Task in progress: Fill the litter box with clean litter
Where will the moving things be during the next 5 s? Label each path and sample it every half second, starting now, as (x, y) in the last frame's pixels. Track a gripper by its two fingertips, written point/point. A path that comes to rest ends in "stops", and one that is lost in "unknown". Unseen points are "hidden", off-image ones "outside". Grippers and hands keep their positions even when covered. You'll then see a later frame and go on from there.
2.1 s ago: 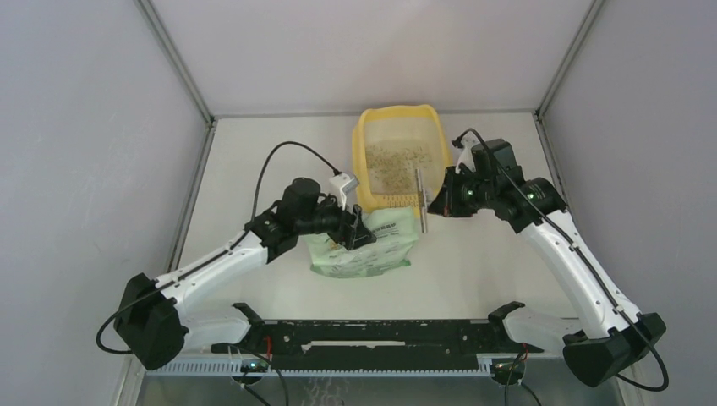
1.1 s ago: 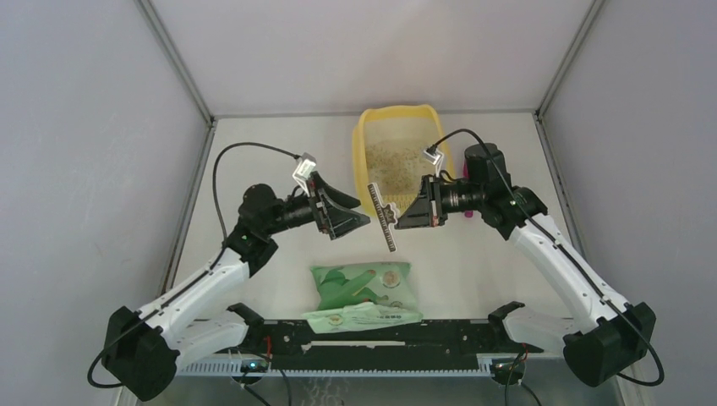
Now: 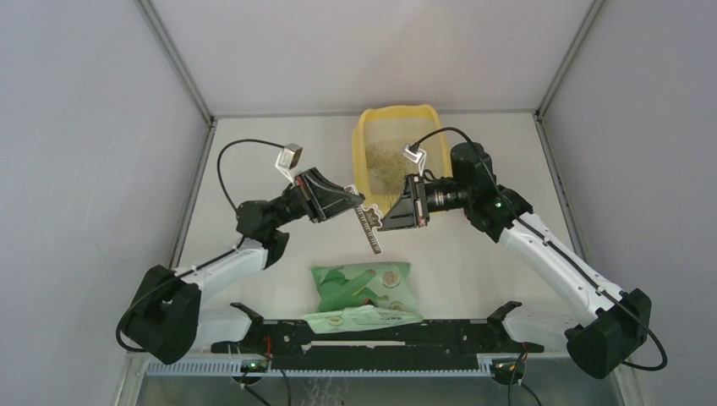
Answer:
robot's right gripper: (377, 227)/(377, 227) (390, 231)/(394, 225) (378, 237)/(380, 229) (372, 224)/(376, 219) (374, 221)/(376, 218) (374, 221)/(375, 219) (376, 218)/(378, 216) (374, 212)/(375, 211) (372, 208)/(373, 208) (371, 212)/(372, 212) (374, 215)/(375, 214)

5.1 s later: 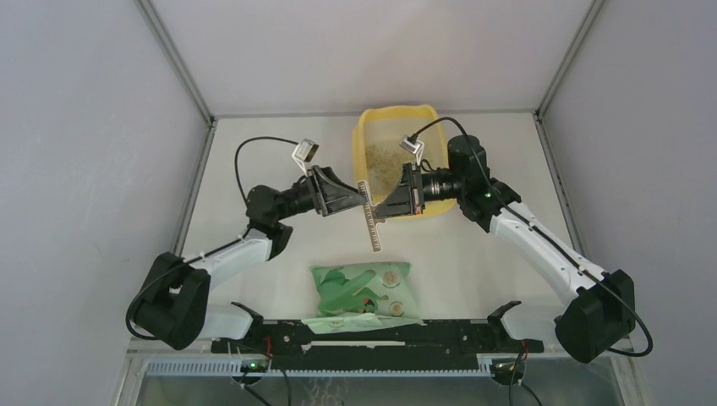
long piano-pattern bag clip: (370, 215) (379, 217) (390, 227) (398, 238) (398, 235) (402, 238) (407, 242) stops
robot's left gripper: (371, 196)/(366, 197) (365, 192)/(360, 193) (343, 187)/(342, 196) (344, 195)/(344, 196) (345, 220)/(345, 220) (335, 284)/(335, 284) (349, 320)/(349, 320) (350, 323)/(350, 323) (354, 347)/(355, 349) (345, 311)/(370, 338) (351, 307)/(373, 334)
robot's right gripper: (374, 215)/(375, 214) (377, 215)/(378, 215) (394, 225)/(392, 225) (407, 237)/(404, 237) (401, 229)/(400, 227) (409, 240)/(412, 238) stops

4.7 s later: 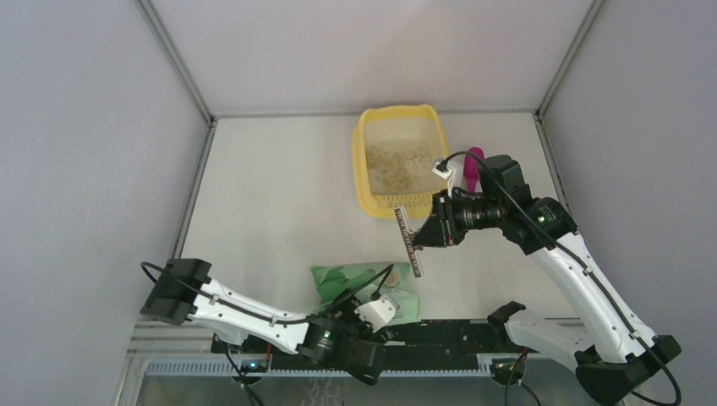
long piano-pattern bag clip: (408, 241) (409, 242) (410, 241) (411, 239) (417, 241) (425, 245) (427, 247) stops
robot's left gripper: (345, 306)/(370, 333) (352, 307)/(372, 335) (360, 315)/(373, 334) (363, 313)/(367, 318) (353, 294)/(356, 298) (348, 304)/(368, 337) (353, 306)/(372, 334) (359, 312)/(371, 332) (369, 316)/(381, 335) (367, 312)/(383, 334) (363, 308)/(384, 333)
robot's right gripper: (412, 242)/(415, 240) (412, 244)/(415, 242) (413, 243)/(415, 241) (413, 241)/(416, 239) (423, 244)/(427, 242) (429, 245)/(433, 243) stops

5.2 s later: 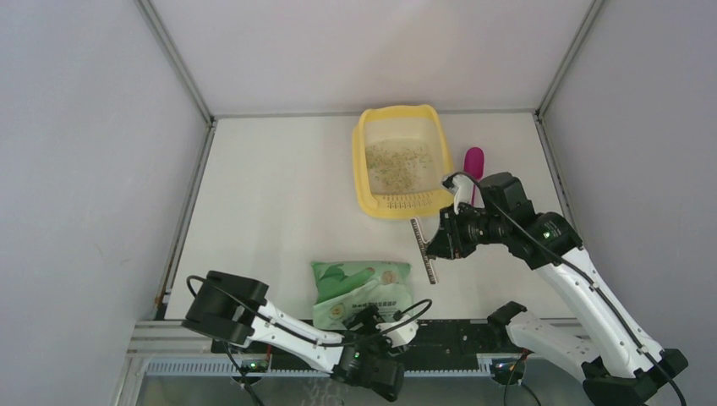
green litter bag: (362, 295) (361, 292) (361, 289) (361, 289) (361, 288) (360, 288) (359, 288) (359, 287) (360, 286) (356, 282) (353, 277)
robot's left gripper: (364, 309)/(383, 332) (354, 286)/(374, 308) (353, 291)/(370, 313) (363, 304)/(365, 306) (358, 287)/(360, 289) (344, 303)/(352, 315) (346, 302)/(369, 334) (358, 299)/(381, 325) (358, 292)/(380, 314) (358, 287)/(363, 291) (352, 268)/(356, 272)
robot's right gripper: (427, 250)/(431, 248) (428, 253)/(431, 251) (427, 253)/(430, 251) (429, 253)/(433, 251) (438, 254)/(443, 251) (438, 260)/(442, 257) (437, 257)/(441, 254) (433, 256)/(437, 254) (430, 257)/(434, 254) stops

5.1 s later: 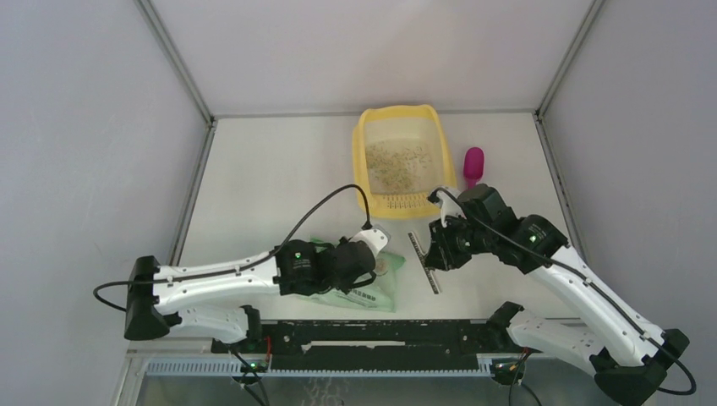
green litter bag: (352, 276) (352, 276) (352, 276) (352, 277) (352, 277) (353, 272) (355, 270) (375, 262) (396, 255) (395, 257) (393, 238)
long piano-pattern bag clip: (425, 262) (423, 264) (422, 266) (420, 266) (418, 265) (423, 257) (438, 236) (457, 226) (461, 223) (458, 223) (460, 217)
robot's left gripper: (349, 268)/(352, 271) (310, 263)/(335, 283) (282, 274)/(312, 276) (302, 266)/(333, 279) (324, 278)/(347, 302) (341, 283)/(341, 283) (349, 255)/(349, 255) (368, 248)/(368, 248) (384, 234)/(384, 234) (395, 252)/(396, 253) (385, 214)/(386, 214)
robot's right gripper: (426, 263)/(430, 260) (425, 265)/(429, 262) (422, 266)/(426, 263) (420, 267)/(423, 264) (419, 265)/(423, 262) (425, 257)/(428, 255) (439, 238)/(443, 235) (462, 226)/(467, 224) (462, 224)/(466, 222) (457, 227)/(461, 225) (462, 216)/(466, 215)

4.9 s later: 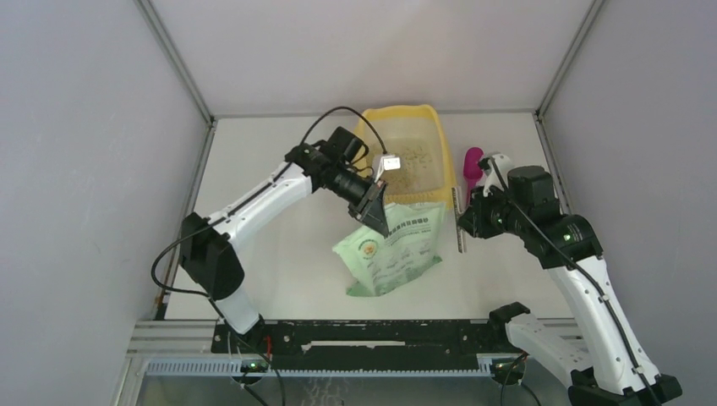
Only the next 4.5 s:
green litter bag: (393, 247) (391, 209) (383, 223) (357, 228) (343, 239) (339, 255) (340, 265) stops
long piano-pattern bag clip: (459, 220) (462, 210) (444, 220) hidden hidden hidden hidden hidden hidden hidden
robot's left gripper: (387, 233)/(388, 233) (398, 188)/(399, 188) (384, 210)/(385, 209) (346, 199)/(347, 200) (349, 224)/(349, 225) (341, 241)/(341, 242) (344, 246)/(344, 247) stops
robot's right gripper: (460, 221)/(465, 219) (462, 212)/(467, 211) (446, 220)/(450, 219) (463, 227)/(467, 223) (465, 238)/(467, 232) (457, 257)/(458, 251) (448, 263)/(449, 256) stops

